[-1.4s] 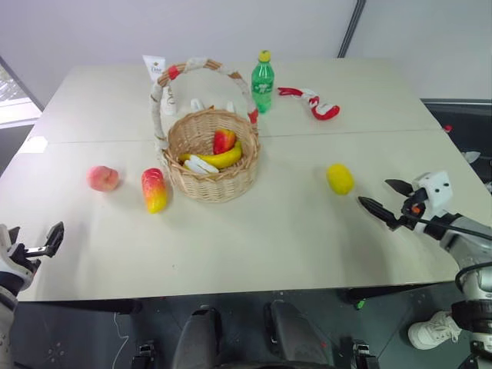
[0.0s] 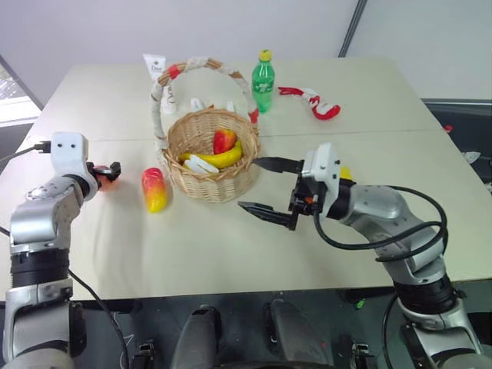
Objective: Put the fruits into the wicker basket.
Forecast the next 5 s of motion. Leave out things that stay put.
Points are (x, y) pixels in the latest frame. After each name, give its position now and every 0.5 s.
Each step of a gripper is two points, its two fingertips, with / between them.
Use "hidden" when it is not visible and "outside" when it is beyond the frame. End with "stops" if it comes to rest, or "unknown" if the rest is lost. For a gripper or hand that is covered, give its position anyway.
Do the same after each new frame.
pink peach: (102, 178) (97, 173) (173, 149) (193, 154) (199, 155) (200, 155) (199, 154) (201, 154) (196, 154) (193, 152) (192, 151)
red and yellow mango: (155, 190) (155, 190) (159, 188) (155, 190) (160, 188) (160, 187) (159, 182) (173, 158) (231, 150) (238, 155) (240, 159)
yellow lemon: (340, 178) (340, 178) (343, 179) (339, 178) hidden (344, 179) (344, 179) (344, 179) hidden (345, 180) (334, 168)
wicker basket: (209, 142) (209, 142) (216, 141) (210, 142) (216, 141) (218, 141) (216, 141) (219, 140) (214, 141) stops
left gripper: (118, 164)/(90, 165) (113, 171)/(85, 169) (191, 155)/(163, 137) (212, 143)/(184, 121) (159, 171)/(130, 170) (170, 185)/(144, 185) (171, 185)/(149, 181) (185, 166)/(160, 153) (239, 154)/(213, 134) (260, 184)/(239, 155) (247, 191)/(226, 161)
right gripper: (238, 203)/(252, 161) (236, 205)/(251, 163) (234, 192)/(249, 151) (232, 186)/(248, 146) (229, 185)/(243, 143) (226, 188)/(240, 145) (227, 190)/(241, 148) (233, 187)/(246, 147) (259, 175)/(277, 143) (308, 180)/(331, 162) (319, 172)/(343, 160)

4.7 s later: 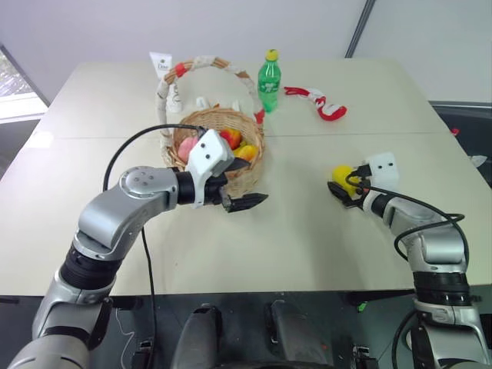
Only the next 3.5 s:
pink peach: (192, 151) (191, 151) (193, 152) (188, 150) (187, 150) (242, 135) (310, 116) (352, 105)
red and yellow mango: (241, 158) (240, 159) (241, 160) (241, 158) (240, 159) (292, 152) (354, 143) (394, 139)
yellow lemon: (345, 180) (327, 160) (222, 125) (207, 143) (208, 145) (259, 137) (320, 128) (360, 124)
wicker basket: (214, 141) (211, 141) (214, 141) (211, 141) (210, 142) (264, 133) (329, 122) (371, 117)
left gripper: (268, 196)/(250, 164) (233, 188)/(210, 160) (194, 178)/(165, 155) (194, 177)/(166, 154) (206, 175)/(178, 153) (214, 175)/(186, 155) (223, 175)/(197, 154) (226, 173)/(200, 151)
right gripper: (327, 182)/(352, 170) (313, 165)/(337, 153) (213, 138)/(234, 121) (231, 165)/(249, 129) (236, 120)/(260, 112) (291, 118)/(305, 115) (353, 115)/(364, 114) (396, 113)/(404, 115)

